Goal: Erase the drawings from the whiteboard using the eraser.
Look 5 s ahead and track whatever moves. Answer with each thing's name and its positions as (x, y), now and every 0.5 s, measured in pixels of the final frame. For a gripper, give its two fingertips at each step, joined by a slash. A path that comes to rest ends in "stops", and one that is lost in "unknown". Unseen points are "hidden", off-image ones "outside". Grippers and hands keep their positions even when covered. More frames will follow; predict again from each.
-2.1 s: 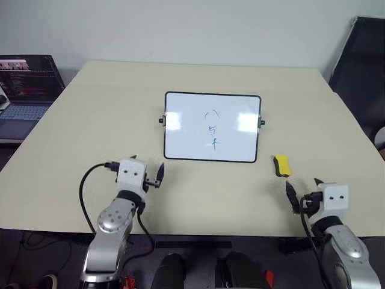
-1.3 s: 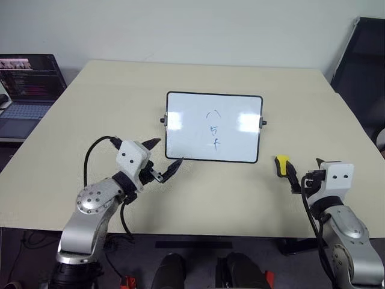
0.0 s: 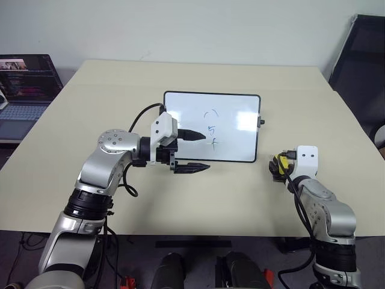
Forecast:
yellow and black eraser: (283, 166) (276, 157) (260, 140) (220, 108) (211, 110) (218, 109) (226, 111) (223, 115) (224, 122) (240, 145) (228, 135)
left gripper: (206, 137)/(211, 166) (191, 138)/(202, 163) (173, 137)/(189, 157) (158, 126)/(178, 144) (161, 122)/(180, 141) (163, 122)/(183, 141) (163, 123)/(183, 142) (162, 126)/(183, 144) (161, 130)/(180, 149) (154, 138)/(173, 156) (158, 141)/(175, 160)
right gripper: (273, 162)/(292, 160) (266, 153)/(282, 151) (249, 137)/(264, 135) (211, 109)/(224, 103) (206, 113)/(217, 106) (212, 112)/(224, 105) (220, 114)/(232, 107) (217, 119)/(228, 110) (216, 124)/(228, 117) (229, 142)/(244, 140) (218, 135)/(232, 130)

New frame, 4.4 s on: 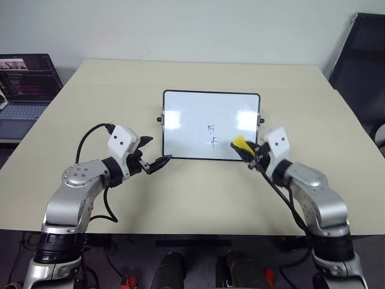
yellow and black eraser: (242, 147) (230, 137) (218, 127) (213, 121) (215, 121) (216, 125) (210, 124) (210, 129) (233, 146) (234, 157) (222, 135)
left gripper: (153, 138)/(172, 155) (157, 141)/(175, 159) (161, 144)/(178, 163) (163, 145)/(180, 165) (165, 145)/(181, 165) (167, 146)/(183, 167) (167, 146)/(183, 167) (167, 148)/(182, 168) (159, 150)/(176, 167) (163, 150)/(178, 171) (164, 152)/(178, 174)
right gripper: (231, 144)/(246, 141) (220, 137)/(234, 132) (210, 129)/(222, 122) (206, 124)/(217, 115) (208, 126)/(218, 116) (209, 130)/(219, 120) (204, 128)/(213, 119) (204, 134)/(213, 124) (221, 145)/(235, 139) (220, 156)/(234, 150) (214, 138)/(226, 130)

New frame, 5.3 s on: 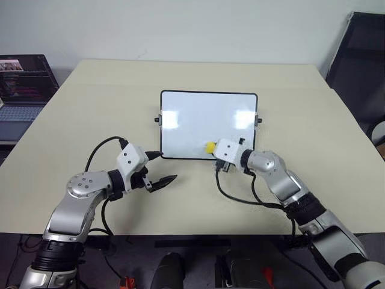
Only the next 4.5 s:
yellow and black eraser: (215, 149) (224, 131) (222, 132) (232, 134) (253, 145) (280, 159) (288, 161) (288, 163) (288, 165) (289, 166)
left gripper: (164, 154)/(177, 175) (165, 155)/(179, 176) (165, 156)/(179, 177) (173, 152)/(185, 175) (194, 148)/(204, 174) (224, 145)/(228, 173) (223, 144)/(227, 171) (187, 147)/(201, 166) (151, 150)/(174, 161) (125, 152)/(154, 158)
right gripper: (211, 154)/(218, 144) (217, 135)/(227, 125) (215, 136)/(221, 125) (223, 136)/(234, 128) (243, 143)/(257, 140) (271, 156)/(286, 154) (278, 158)/(295, 157) (273, 162)/(294, 160) (268, 165)/(293, 162) (266, 169)/(293, 166)

